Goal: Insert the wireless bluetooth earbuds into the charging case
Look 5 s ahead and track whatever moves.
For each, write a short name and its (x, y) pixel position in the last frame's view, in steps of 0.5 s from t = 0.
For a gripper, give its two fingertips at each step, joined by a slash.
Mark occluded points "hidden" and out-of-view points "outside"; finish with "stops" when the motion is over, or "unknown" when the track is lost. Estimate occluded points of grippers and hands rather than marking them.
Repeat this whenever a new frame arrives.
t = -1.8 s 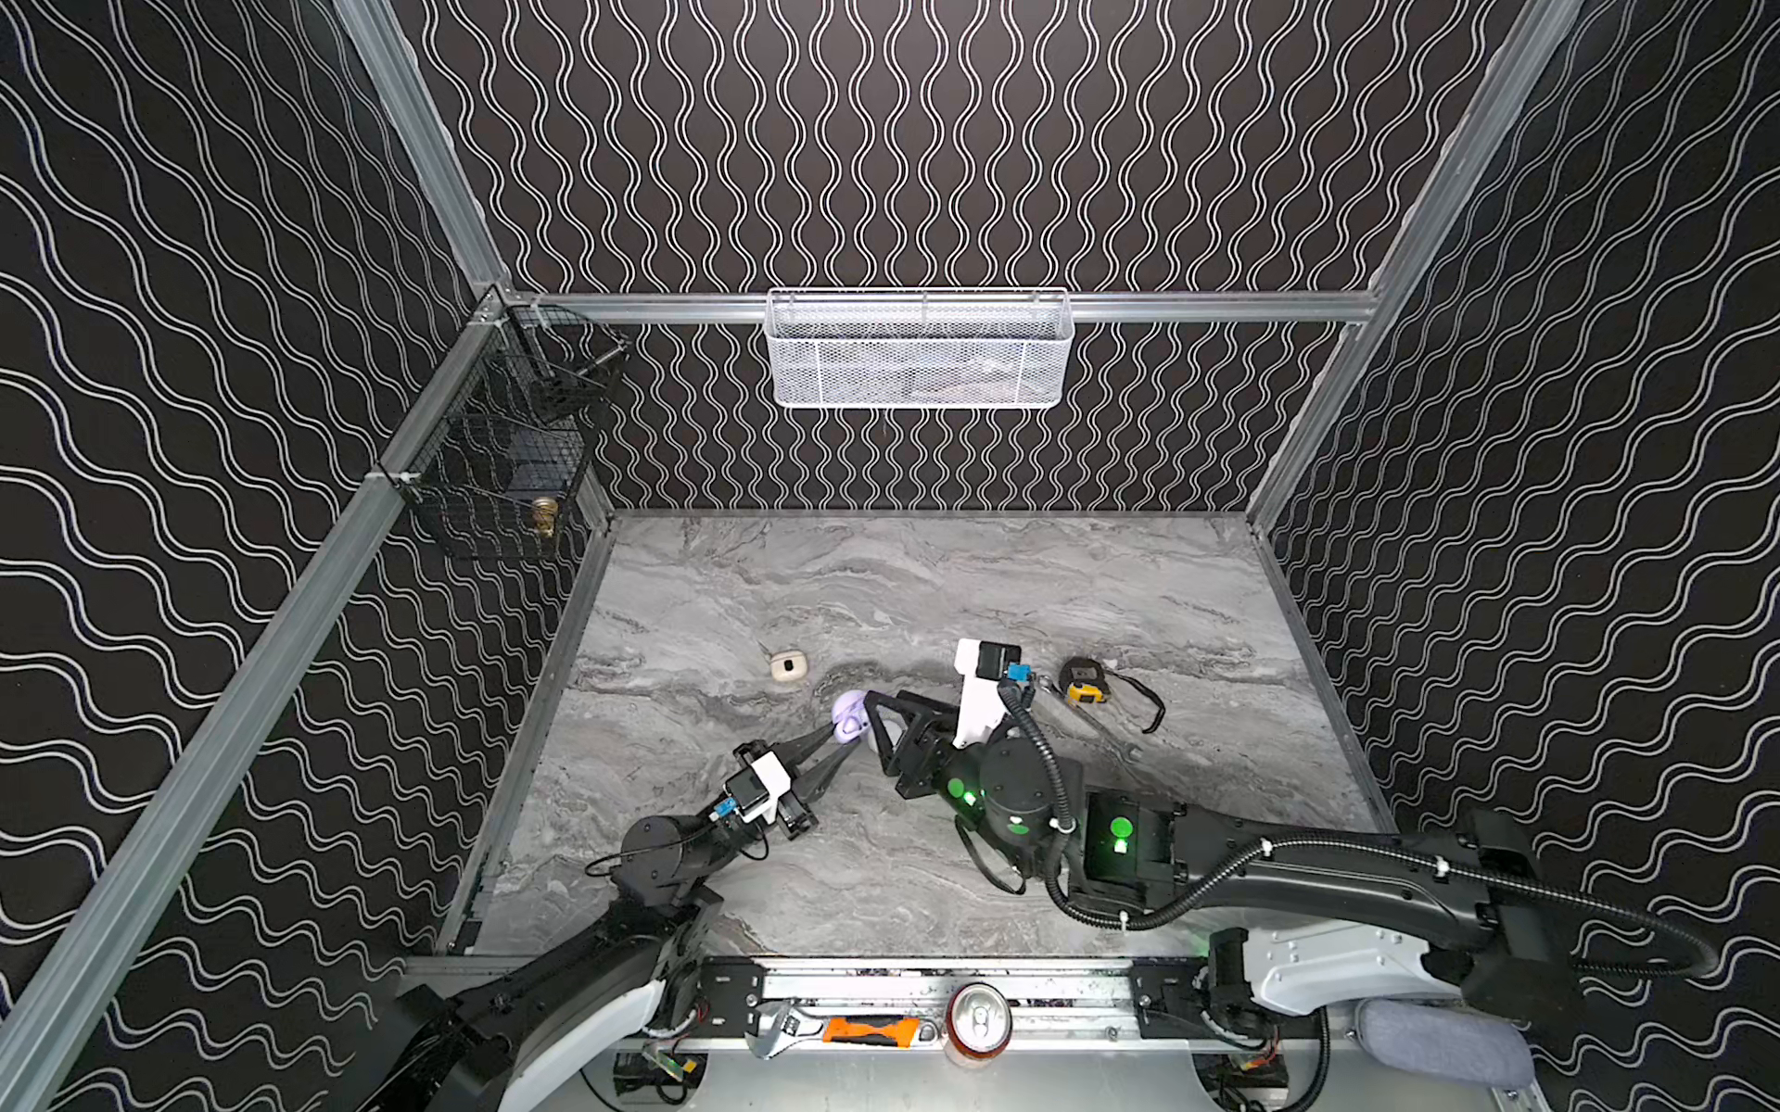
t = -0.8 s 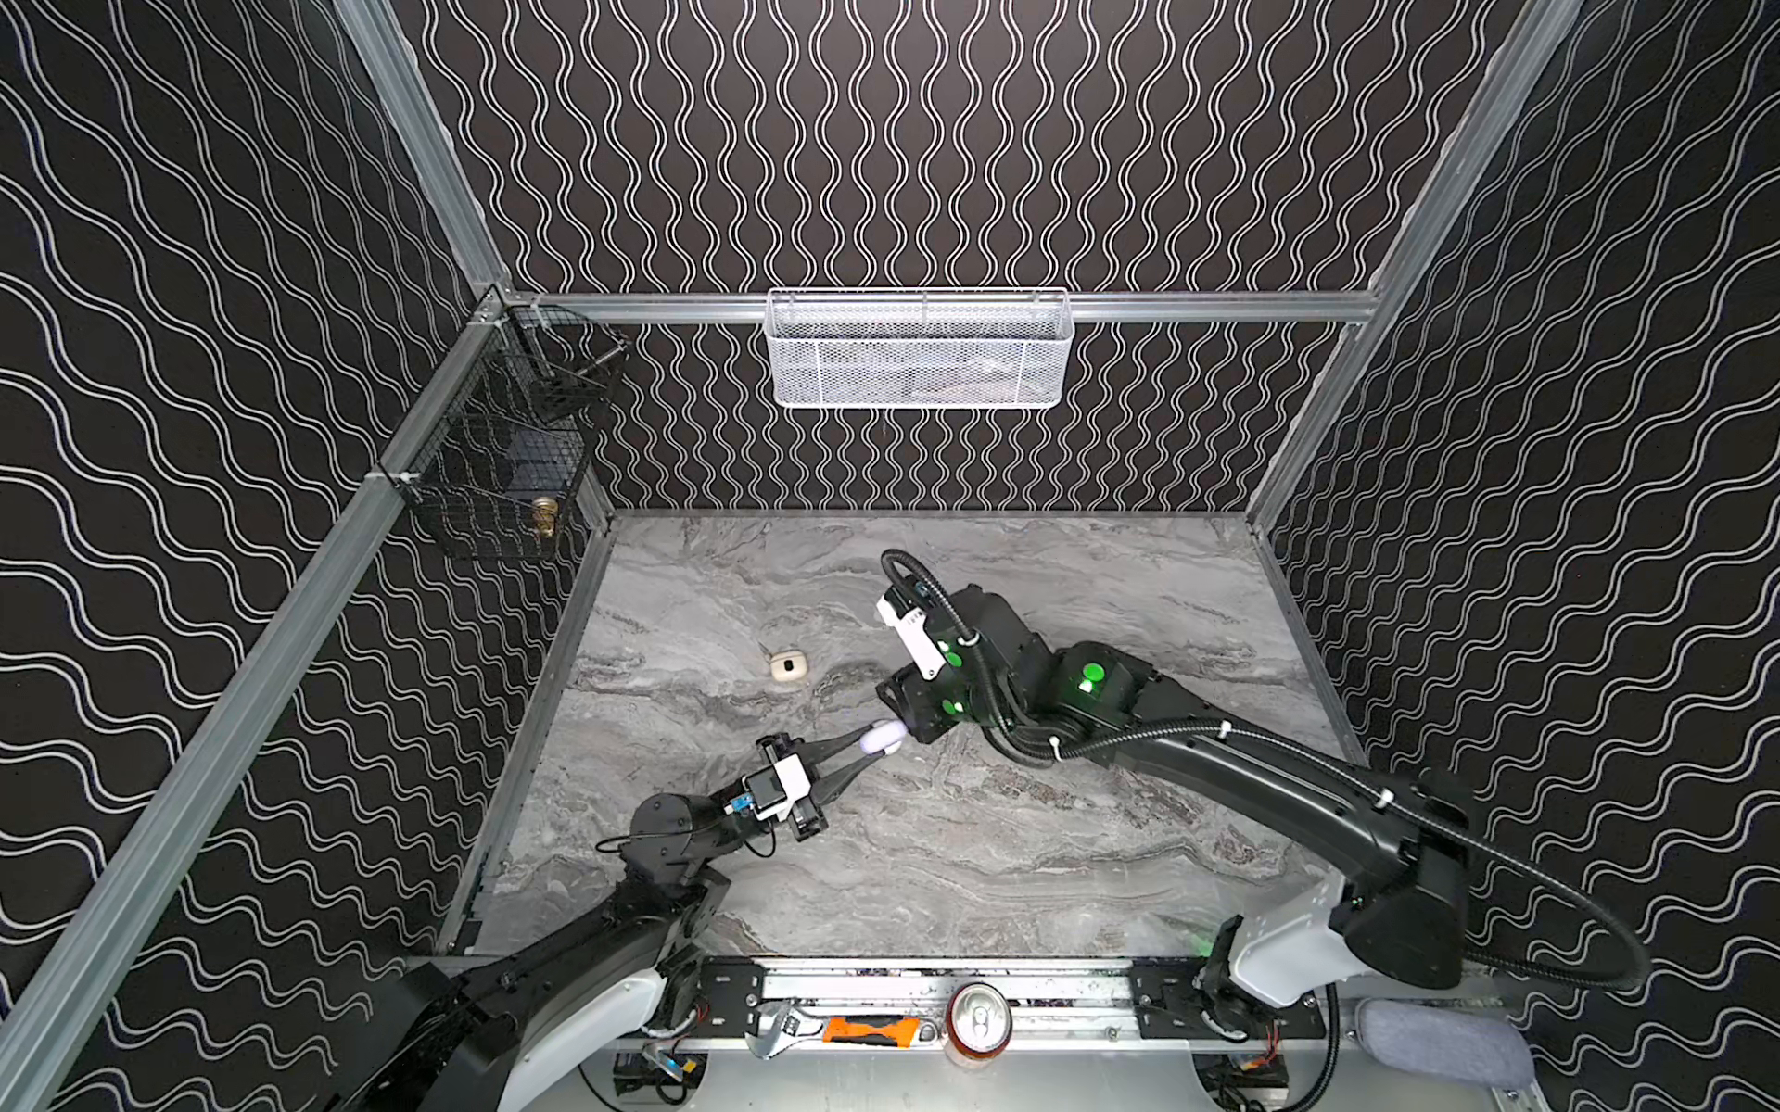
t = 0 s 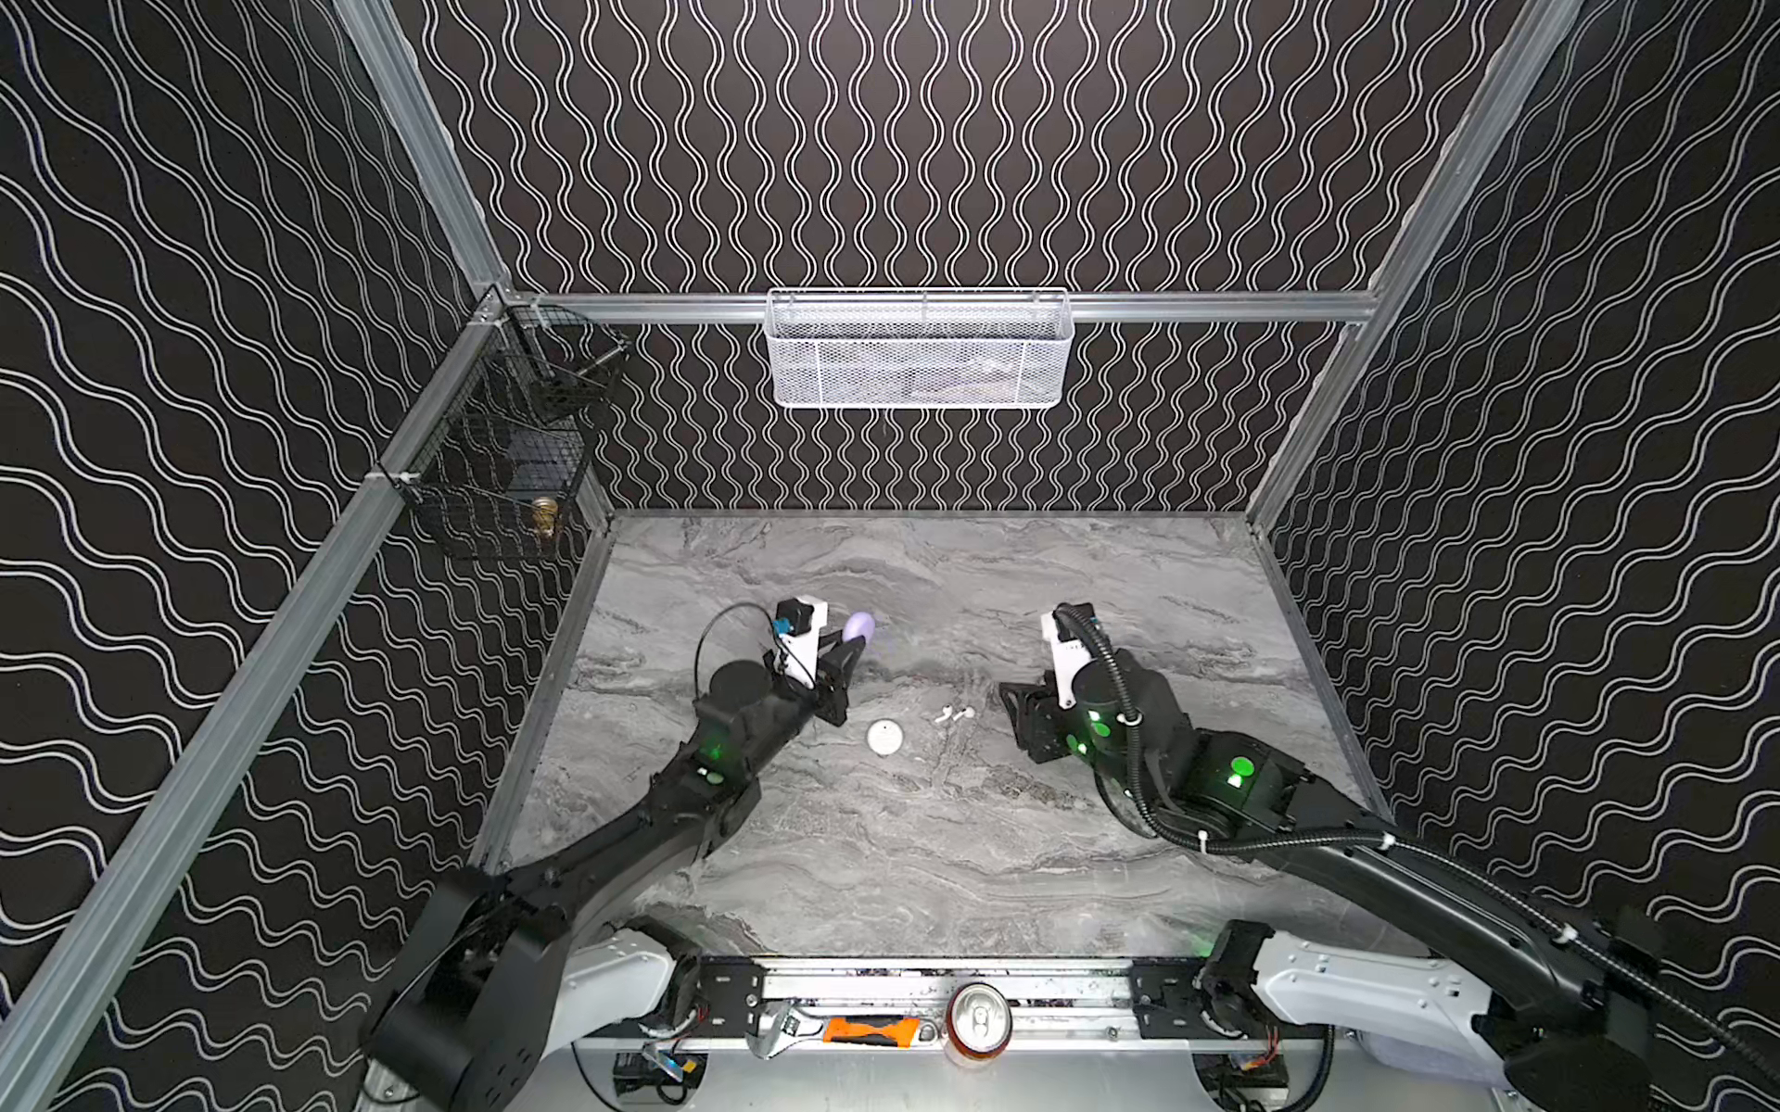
purple charging case: (859, 625) (852, 657) (859, 677) (857, 681) (857, 684) (857, 684) hidden hidden hidden hidden hidden
robot's left gripper: (850, 634)/(859, 638) (856, 665)/(864, 665) (862, 677)/(869, 676) (840, 688)/(868, 686) (792, 673)/(843, 673) (747, 667)/(804, 663) (736, 668)/(795, 662) stops
robot's right gripper: (1002, 686)/(1043, 674) (936, 716)/(977, 707) (900, 745)/(935, 742) (897, 754)/(935, 752) (870, 754)/(912, 750) (854, 751)/(894, 745) (853, 734)/(893, 725) (853, 729)/(892, 716) (876, 746)/(917, 733) (877, 735)/(918, 723) (870, 734)/(908, 721)

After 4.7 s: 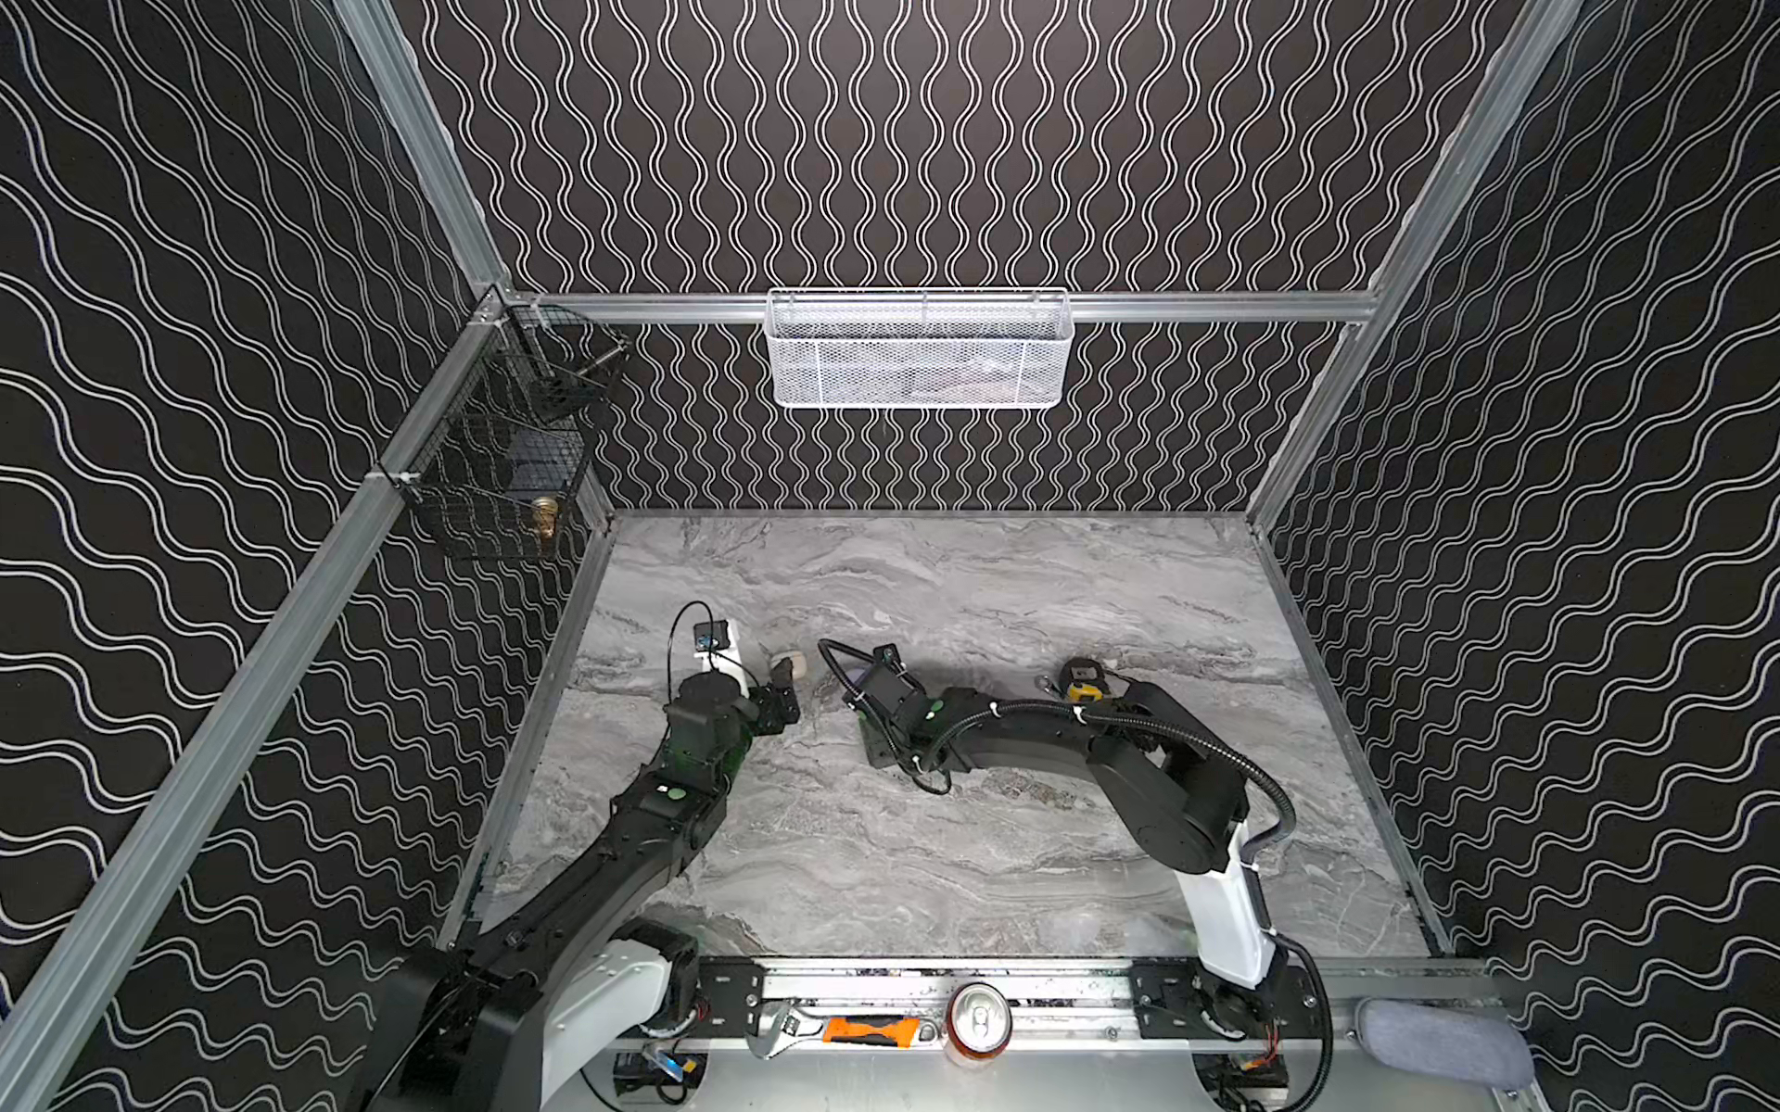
white charging case: hidden hidden hidden (943, 675) (943, 663) (930, 672) (917, 680) (906, 685) stops
robot's left gripper: (728, 668)/(787, 661) (727, 668)/(787, 661) (738, 665)/(793, 660) (792, 651)/(828, 662) (852, 653)/(873, 679) (880, 666)/(896, 696) (888, 669)/(904, 699) (891, 669)/(908, 700) (899, 676)/(911, 700) stops
robot's right gripper: (874, 736)/(912, 723) (871, 732)/(902, 721) (894, 743)/(922, 730) (932, 686)/(961, 661) (925, 673)/(952, 642) (912, 674)/(931, 644) (906, 697)/(921, 664) stops

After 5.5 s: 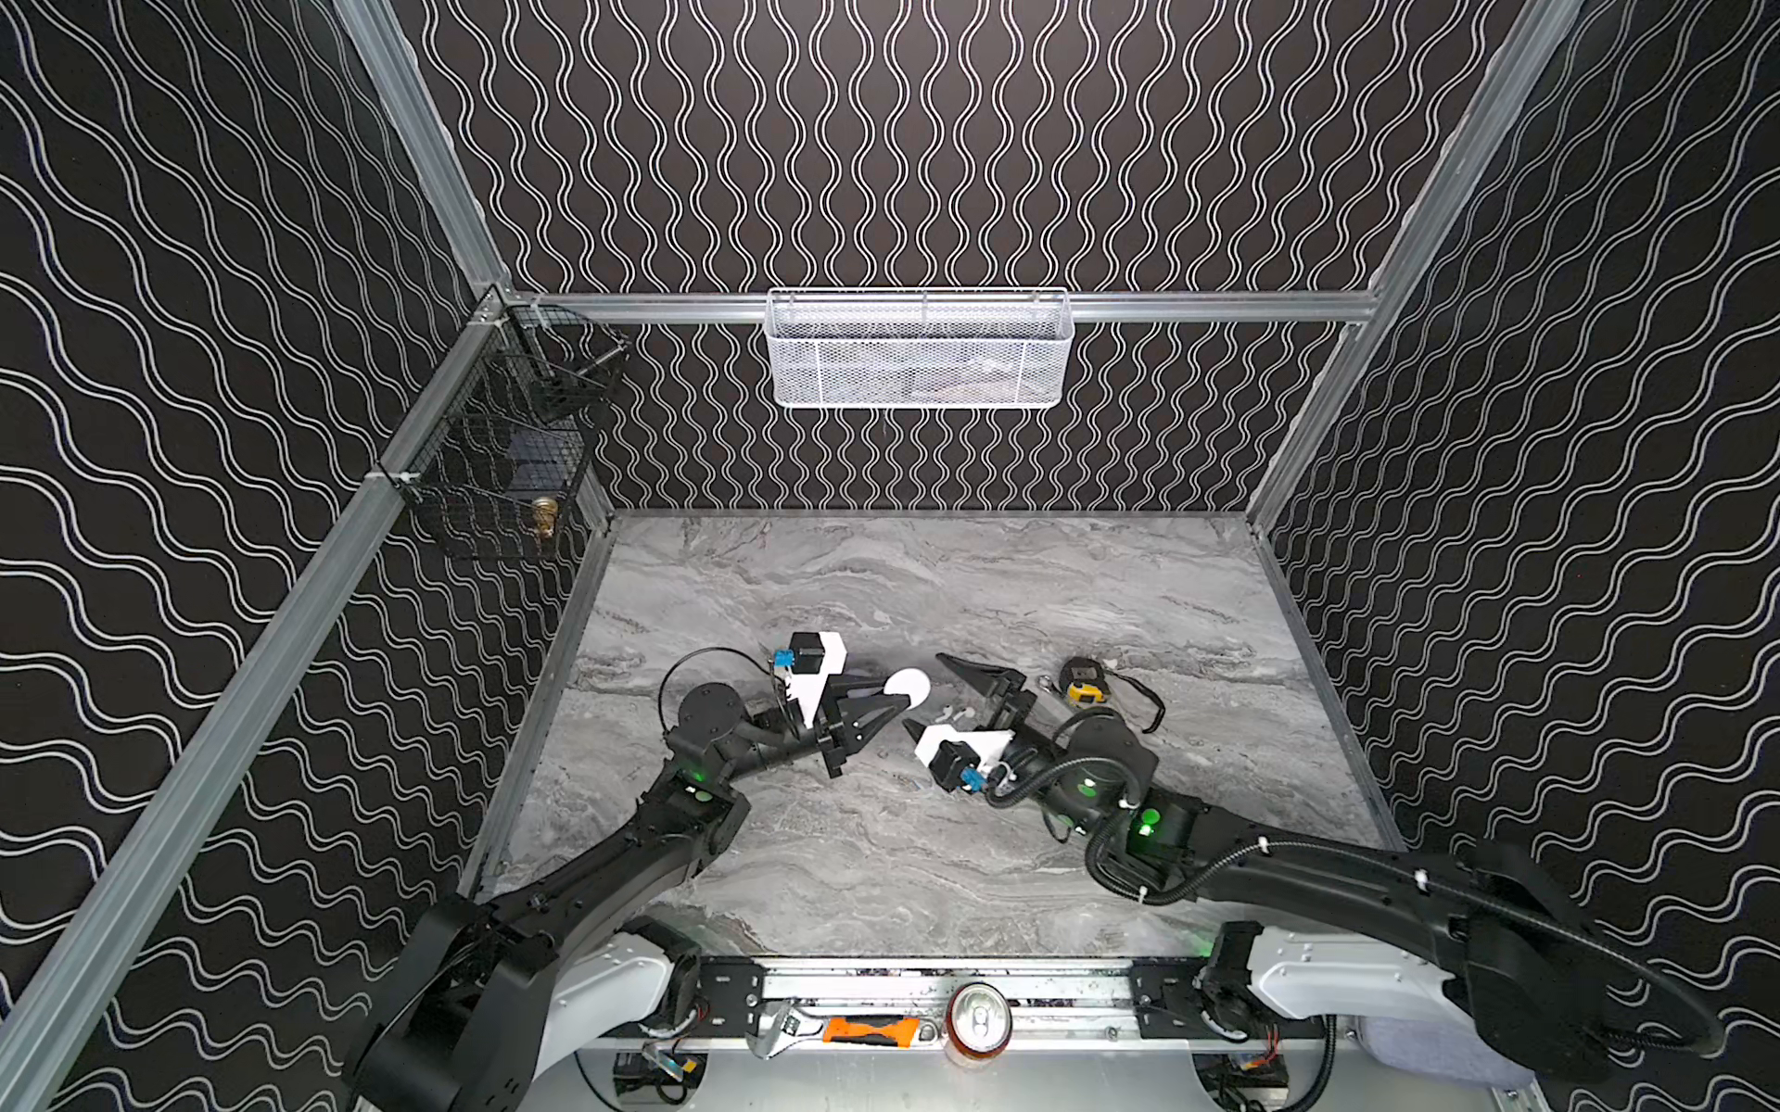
robot's left gripper: (902, 687)/(906, 696) (889, 716)/(894, 728) (896, 717)/(900, 730) (896, 714)/(900, 727) (894, 715)/(899, 727) (872, 700)/(878, 712) stops
robot's right gripper: (909, 716)/(939, 657) (924, 731)/(950, 679) (905, 723)/(924, 681) (911, 694)/(933, 656) (968, 623)/(1014, 598) (983, 671)/(1014, 669) (965, 686)/(993, 683) (957, 701)/(985, 697) stops

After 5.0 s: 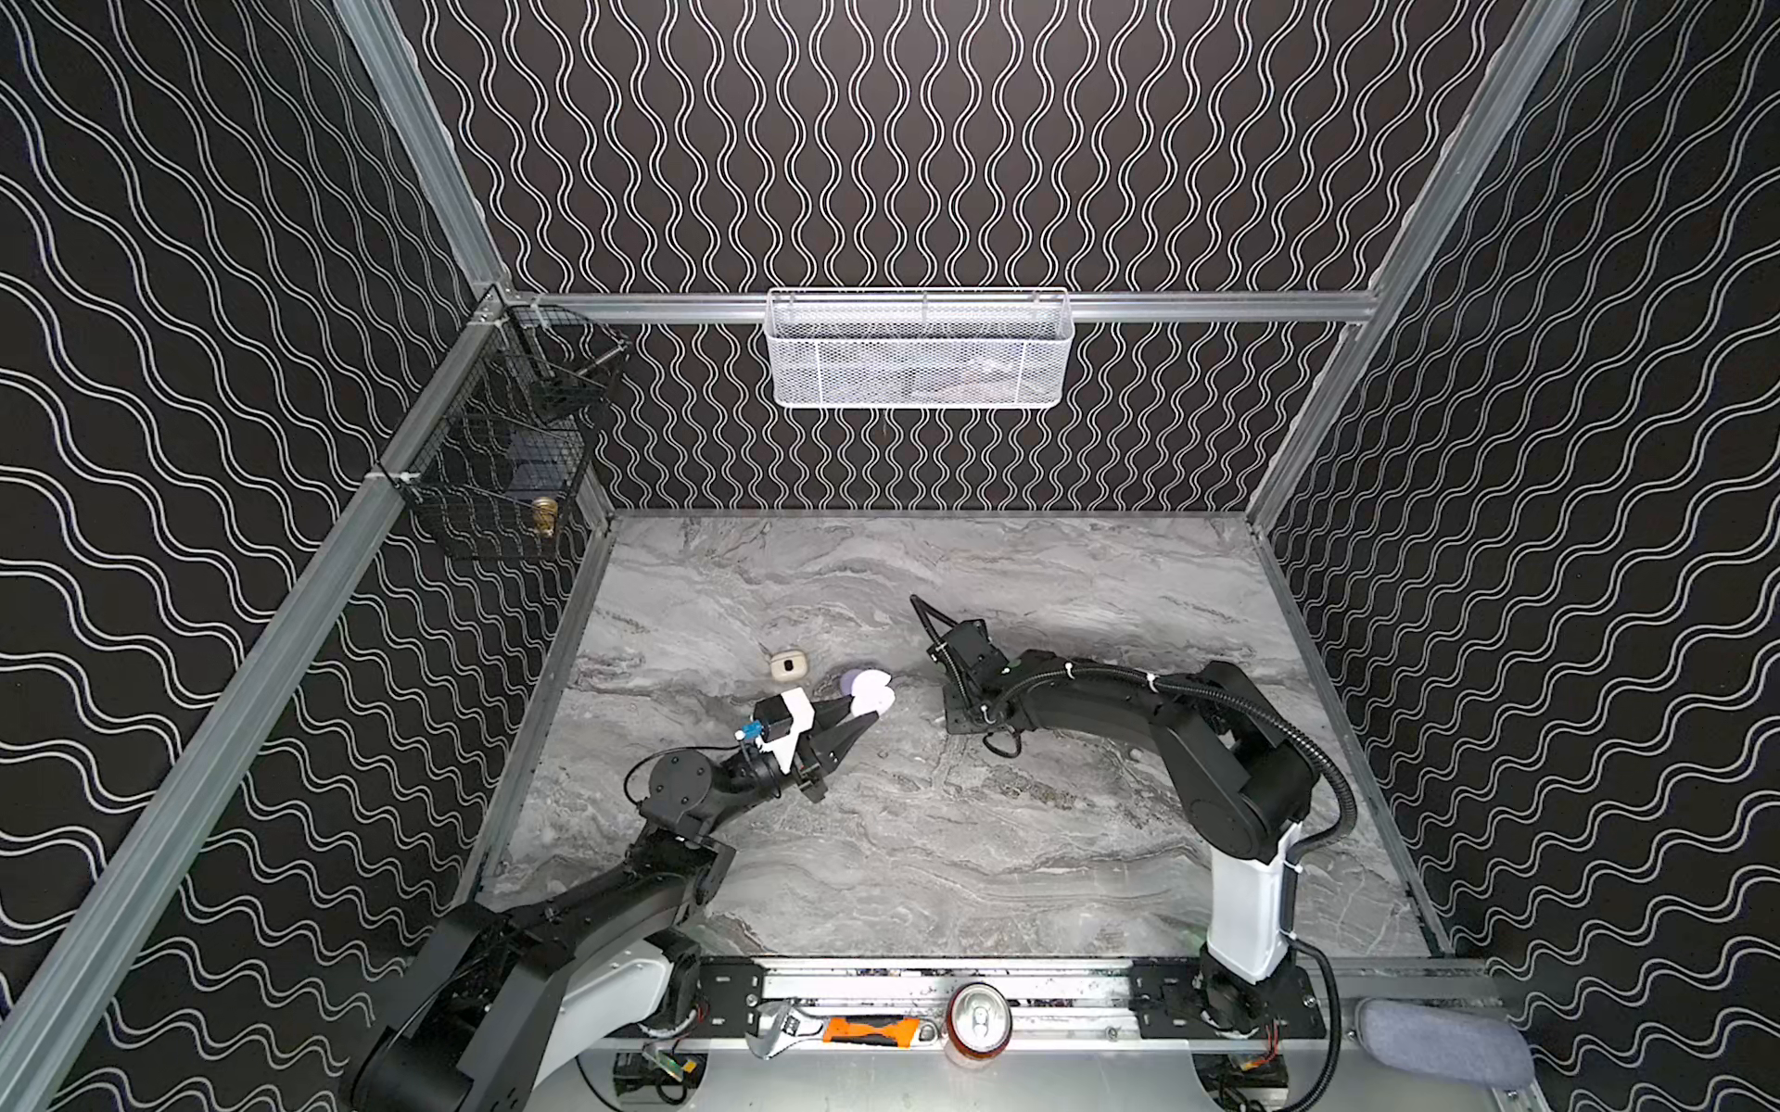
robot's right gripper: (962, 710)/(981, 708) (964, 711)/(976, 710) (965, 713)/(973, 712) (953, 645)/(963, 644) (886, 684)/(896, 680) (872, 686)/(883, 683) stops

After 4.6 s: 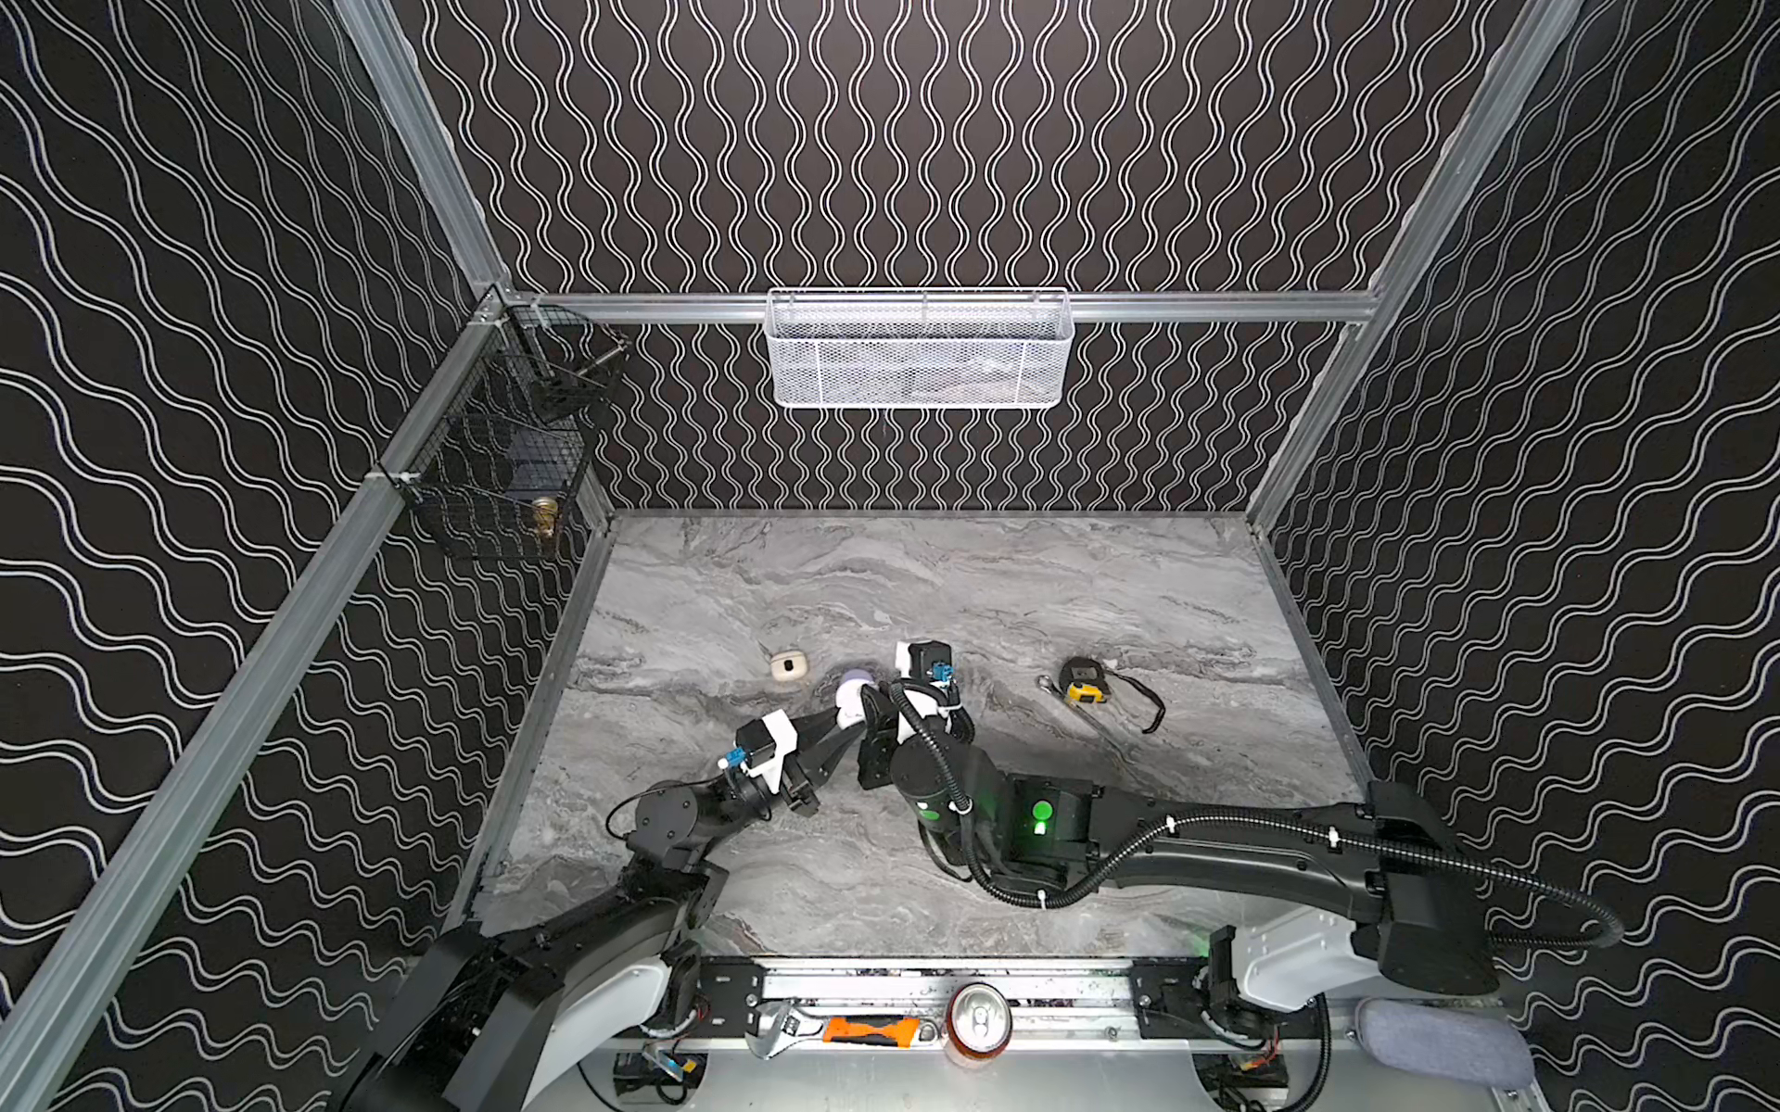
robot's right gripper: (867, 688)/(877, 685) (863, 688)/(873, 686) (867, 694)/(877, 691) (870, 704)/(880, 701) (862, 716)/(877, 709) (864, 723)/(893, 708) (971, 640)/(997, 639) (931, 701)/(953, 699) (931, 719)/(954, 717) (922, 708)/(943, 706) (927, 705)/(945, 703)

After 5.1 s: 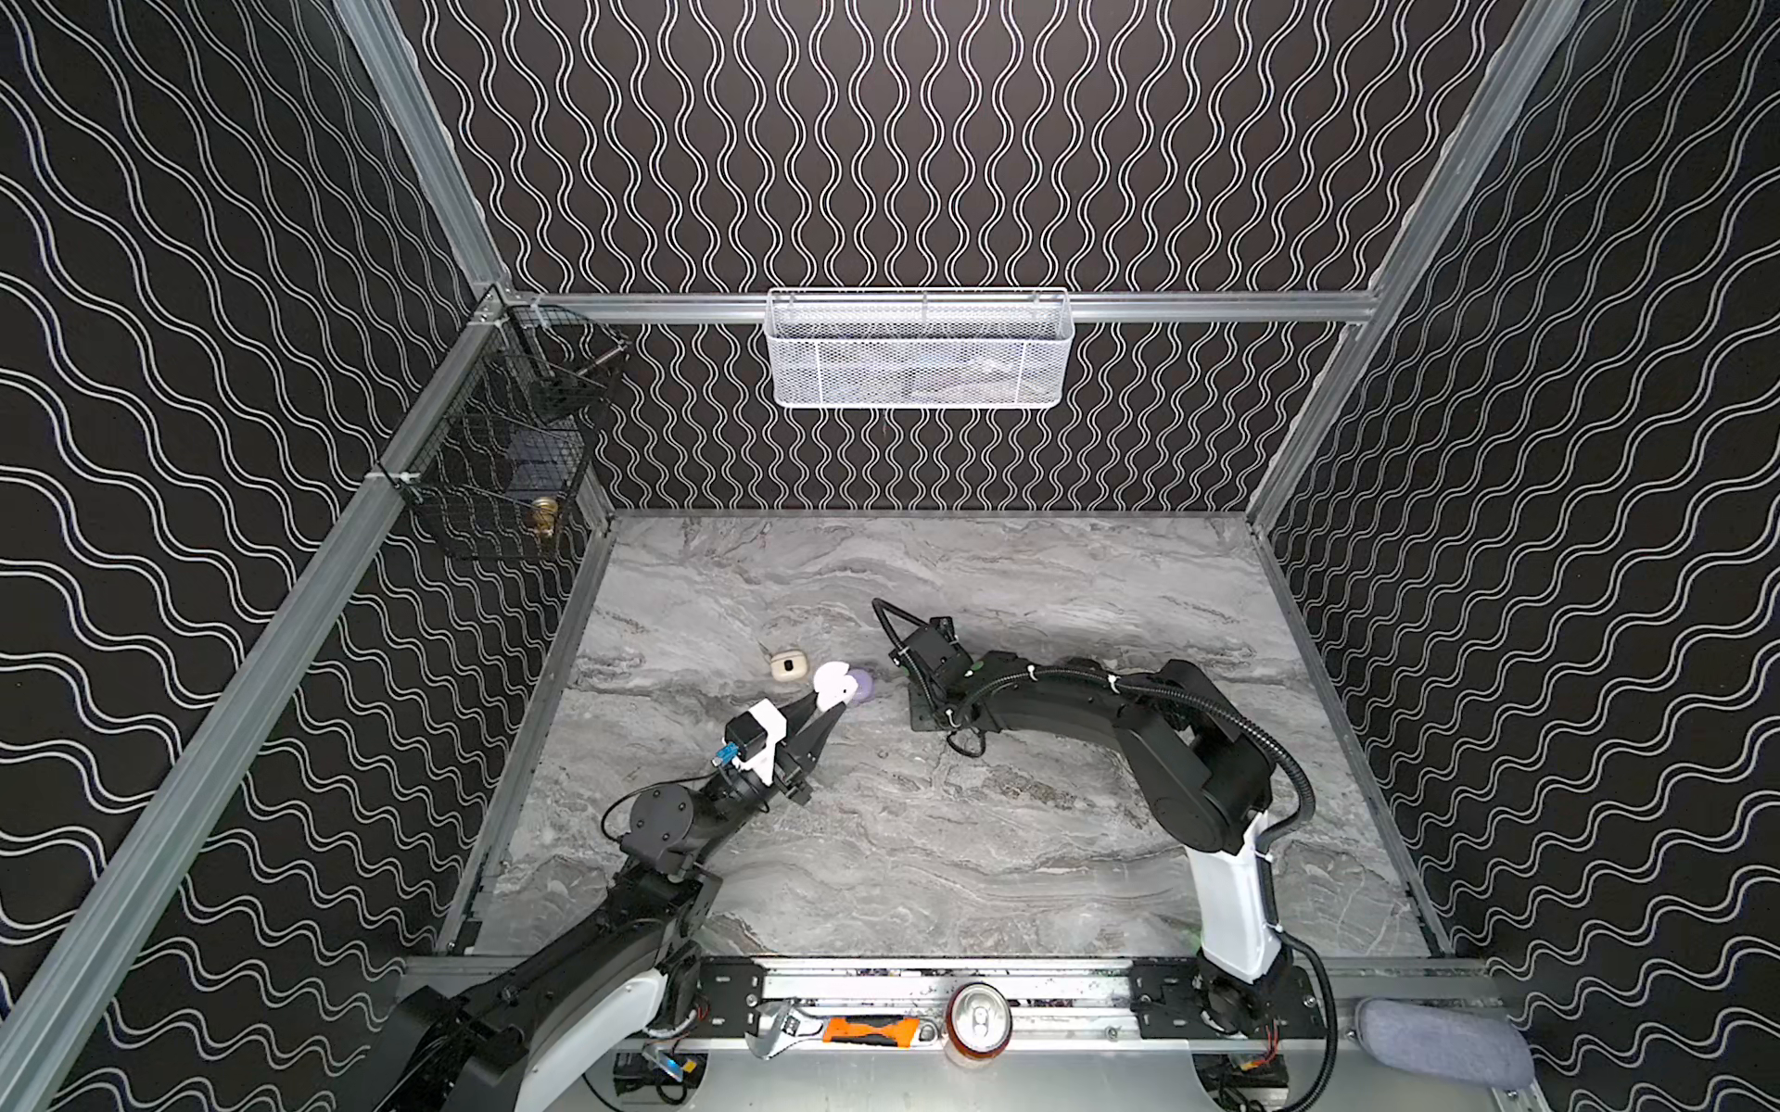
robot's right gripper: (928, 705)/(945, 703) (929, 707)/(937, 706) (939, 680)/(946, 679) (879, 659)/(887, 656) (821, 661)/(829, 657) (828, 681)/(836, 677) (820, 671)/(829, 667) (826, 668)/(834, 664) (832, 697)/(840, 692) (823, 675)/(832, 670) (824, 676)/(832, 671)

